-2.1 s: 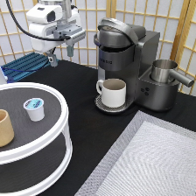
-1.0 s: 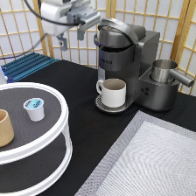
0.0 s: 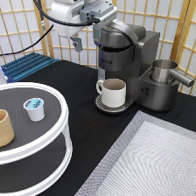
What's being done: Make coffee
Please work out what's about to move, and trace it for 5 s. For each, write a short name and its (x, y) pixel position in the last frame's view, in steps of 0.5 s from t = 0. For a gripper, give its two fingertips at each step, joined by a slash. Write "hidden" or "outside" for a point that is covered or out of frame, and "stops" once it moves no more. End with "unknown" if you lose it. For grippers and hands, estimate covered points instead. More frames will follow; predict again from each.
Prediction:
coffee maker lid with silver handle: (118, 34) (118, 32) (119, 29) (119, 26) (120, 23) (121, 21) stops

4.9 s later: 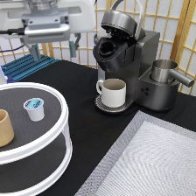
white coffee pod with teal top: (35, 109) (35, 109) (35, 109) (35, 109) (35, 109) (35, 109) (35, 109) (35, 109) (38, 110) (40, 93) (48, 74)
gripper: outside outside outside outside/(24, 4) (22, 11)/(22, 18) (25, 8)/(25, 14) (28, 13)/(28, 19) (27, 13)/(27, 20) (25, 18)/(25, 18) (25, 4)/(25, 4) outside

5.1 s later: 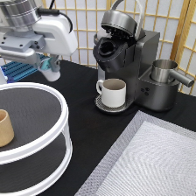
white coffee pod with teal top: (50, 70) (70, 53) (85, 41) (92, 35) (97, 36) (102, 36) (103, 41) (105, 46) (106, 47) (107, 46) (108, 46)
gripper: outside outside outside outside outside outside outside outside outside (119, 2)/(119, 2) (121, 1)/(122, 1)

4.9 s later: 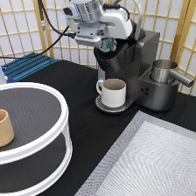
white coffee pod with teal top: (108, 46) (107, 46) (107, 46) (107, 46) (107, 46) (107, 46) (113, 45) (113, 47) hidden hidden hidden
coffee maker lid with silver handle: (121, 21) (121, 21) (121, 21) (121, 21) (121, 21) (121, 21) (119, 27) (118, 30) (118, 34) stops
gripper: (122, 1)/(122, 1) (114, 1)/(114, 6) outside outside outside outside outside outside outside outside outside

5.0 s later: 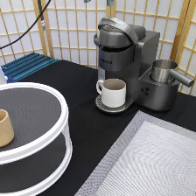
coffee maker lid with silver handle: (118, 33) (118, 33) (118, 35) (118, 38) (117, 38) (118, 36) (118, 37) (118, 38) (118, 39) (118, 38) (118, 37)
gripper: outside outside outside outside outside outside outside outside (120, 7)/(120, 13) outside/(123, 1) (107, 6)/(107, 13)

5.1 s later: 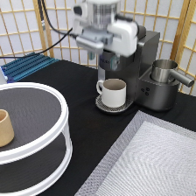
gripper: (103, 13)/(102, 21) (94, 10)/(93, 18) outside outside outside outside/(113, 5) outside outside outside outside outside

